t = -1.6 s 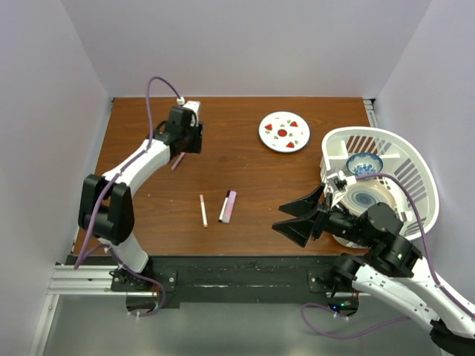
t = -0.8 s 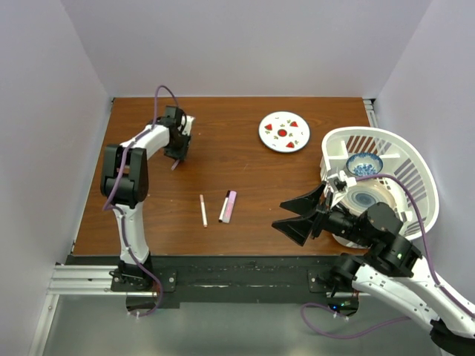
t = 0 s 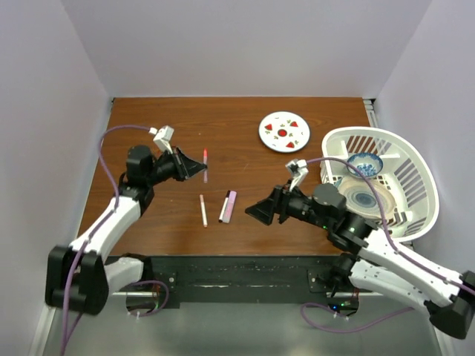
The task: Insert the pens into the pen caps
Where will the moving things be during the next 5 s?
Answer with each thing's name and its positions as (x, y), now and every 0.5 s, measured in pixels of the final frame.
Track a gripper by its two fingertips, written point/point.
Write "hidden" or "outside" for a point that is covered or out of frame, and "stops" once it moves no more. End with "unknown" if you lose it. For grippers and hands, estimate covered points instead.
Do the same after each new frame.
pink highlighter pen: (206, 165) (210, 173) (214, 180) (221, 183) (228, 185) (235, 187) (235, 189) (234, 192) (238, 191) (253, 191) (279, 191)
robot's left gripper: (205, 165)/(205, 165) (213, 176)/(213, 176) (215, 182)/(215, 182) (213, 184)/(213, 184) (205, 177)/(214, 173) (152, 207)/(163, 191) (124, 220)/(133, 202) (122, 221)/(130, 205) (127, 218)/(131, 212) (159, 190)/(160, 190) (195, 187)/(195, 187)
robot's right gripper: (246, 210)/(256, 204) (212, 212)/(220, 207) (211, 201)/(216, 197) (209, 193)/(209, 193) (215, 201)/(216, 201) (232, 200)/(233, 200) (233, 204)/(234, 203) (232, 204)/(232, 204) (233, 204)/(234, 203) (246, 202)/(246, 201) (275, 200)/(276, 199)

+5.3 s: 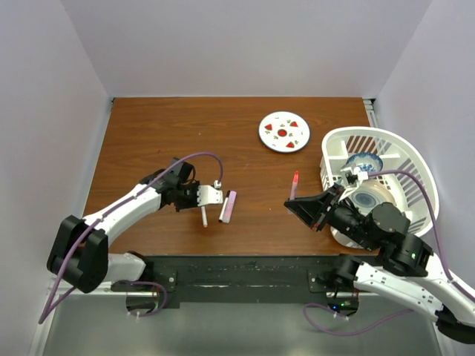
pink highlighter pen: (292, 192) (300, 189) (304, 190) (304, 191) (307, 193) (309, 194) (308, 195) (307, 195) (298, 199) (267, 207) (239, 213)
translucent pink pen cap: hidden hidden (192, 217) (191, 226) (191, 236) (192, 244) (192, 246) (194, 245) (195, 235) (216, 208) (239, 183)
robot's left gripper: (193, 202)/(193, 202) (193, 212)/(193, 216) (187, 183)/(192, 208) (174, 169)/(193, 161) (195, 233)/(201, 213) (188, 247)/(194, 225) (189, 251)/(196, 231) (193, 248)/(195, 241) (195, 241)/(196, 238) (224, 181)/(225, 180) (242, 184)/(242, 185)
robot's right gripper: (285, 200)/(286, 200) (292, 195)/(292, 195) (296, 198)/(297, 197) (296, 199)/(296, 199) (297, 201)/(298, 200) (301, 202)/(301, 202) (300, 203)/(300, 202) (299, 203)/(299, 202) (295, 206)/(296, 205) (248, 227)/(248, 227) (236, 223)/(237, 223)

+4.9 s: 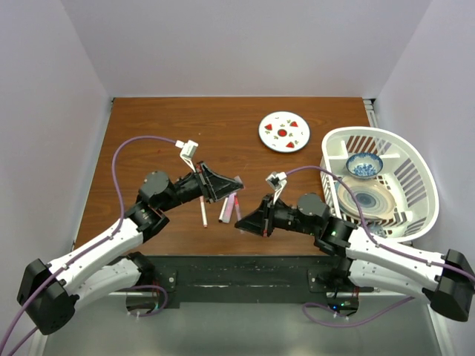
pink highlighter pen: (238, 214) (243, 212) (246, 212) (247, 213) (248, 214) (249, 214) (250, 215) (250, 211) (249, 206) stops
translucent pink pen cap: (239, 182) (240, 185) (240, 186) (243, 191) (243, 190) (243, 189) (243, 195) stops
robot's left gripper: (241, 183)/(242, 184) (242, 186)/(242, 187) (242, 187)/(242, 187) (246, 193)/(246, 194) (246, 191)/(247, 192) (245, 190)/(246, 191) (245, 198)/(246, 198) (247, 202)/(248, 203) (245, 196)/(251, 203) (247, 182)/(251, 186) (249, 189)/(249, 190)
robot's right gripper: (236, 224)/(236, 224) (241, 223)/(241, 222) (244, 223)/(244, 223) (244, 225)/(244, 225) (246, 225)/(246, 225) (247, 225)/(247, 225) (246, 224)/(247, 224) (249, 224)/(250, 223) (248, 215)/(248, 215) (247, 218)/(247, 218) (245, 220)/(245, 219)

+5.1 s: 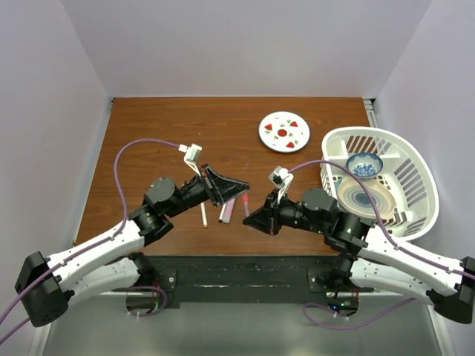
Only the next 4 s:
pink highlighter pen: (246, 208) (248, 201) (247, 200) (233, 188) (220, 194) (213, 206) (210, 208) stops
translucent pink pen cap: (244, 194) (244, 188) (242, 186) (230, 175) (219, 182) (214, 195) (212, 196) stops
robot's left gripper: (250, 189)/(250, 189) (248, 181)/(249, 181) (247, 180)/(247, 180) (243, 167)/(243, 167) (218, 173)/(219, 173) (215, 189)/(216, 189) (202, 179)/(223, 178) (196, 167)/(214, 178) (200, 176)/(214, 191)
robot's right gripper: (244, 218)/(245, 217) (246, 207)/(247, 206) (247, 206)/(248, 205) (254, 201)/(260, 192) (274, 220)/(284, 202) (274, 218)/(286, 202) (284, 210)/(298, 198) (301, 198)/(321, 196) (302, 197)/(323, 196)

